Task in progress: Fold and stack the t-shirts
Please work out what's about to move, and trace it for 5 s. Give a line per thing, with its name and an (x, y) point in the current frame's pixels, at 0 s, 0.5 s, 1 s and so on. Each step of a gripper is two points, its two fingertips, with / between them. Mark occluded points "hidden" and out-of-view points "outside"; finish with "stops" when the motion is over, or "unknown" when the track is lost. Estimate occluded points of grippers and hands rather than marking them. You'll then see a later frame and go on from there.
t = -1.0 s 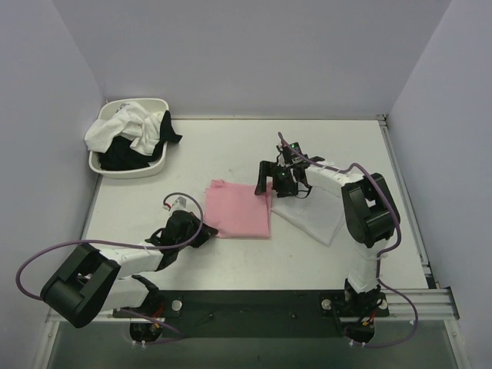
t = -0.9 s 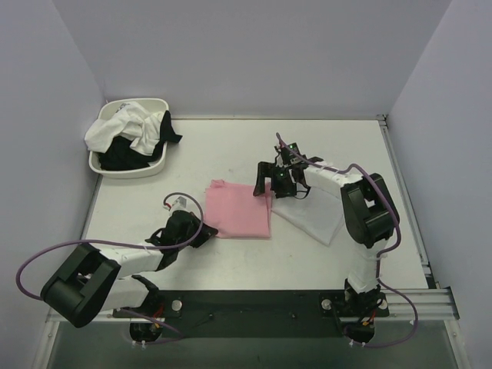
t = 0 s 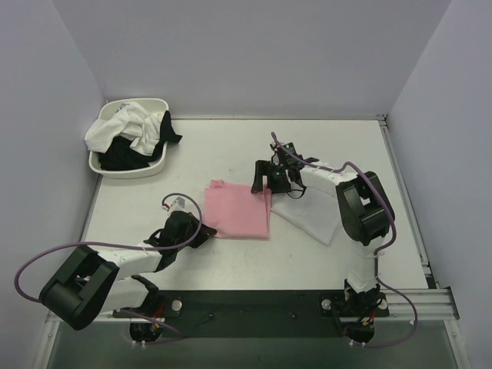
folded pink t-shirt: (238, 210) (237, 211) (245, 203) (267, 184) (295, 191) (310, 199) (316, 198) (317, 190) (314, 205) (317, 207) (320, 208)
robot's left gripper: (214, 231)/(214, 231) (213, 231)/(213, 231) (217, 210)/(217, 210) (233, 183)/(233, 183) (263, 188)/(263, 188) (282, 189)/(282, 189) (292, 191)/(292, 191) (289, 182)/(289, 182) (280, 208)/(280, 208) (285, 209)/(285, 209) (279, 211)/(296, 212)
robot's right gripper: (252, 192)/(270, 193) (260, 196)/(262, 196) (262, 170)/(264, 171) (295, 163)/(297, 163) (327, 182)/(330, 183) (337, 184)/(340, 185) (342, 178)/(345, 179) (345, 176)/(348, 178) (348, 198)/(350, 200) (350, 204)/(353, 205) (342, 197)/(364, 213)

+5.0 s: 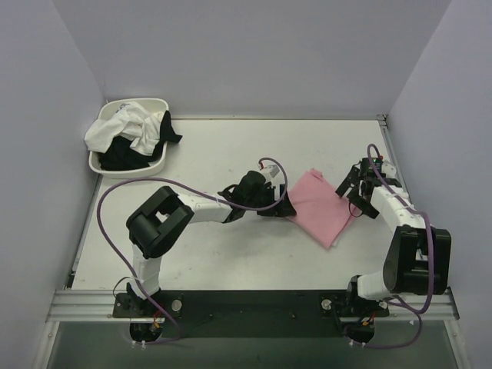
folded pink t-shirt: (321, 208) (321, 208) (319, 210) (294, 209) (277, 211) (274, 212) (274, 212) (275, 212) (277, 212) (279, 210) (281, 207)
folded white t-shirt: (320, 211) (320, 211) (319, 211) (295, 210) hidden hidden hidden hidden hidden hidden hidden
robot's left gripper: (279, 211)/(295, 212) (284, 173)/(302, 178) (267, 178)/(283, 179) (244, 175)/(260, 174) (232, 176)/(248, 175) (225, 175)/(243, 175) (268, 205)/(284, 209) (275, 222)/(290, 228) (261, 222)/(275, 227) (264, 226)/(274, 231) (258, 230)/(268, 235)
robot's right gripper: (342, 196)/(365, 213) (327, 170)/(351, 186) (285, 183)/(304, 197) (250, 201)/(271, 208) (231, 229)/(253, 226) (262, 182)/(291, 177) (277, 173)/(302, 178) (260, 182)/(279, 193) (263, 190)/(278, 203) (271, 184)/(279, 200) (280, 179)/(287, 195)

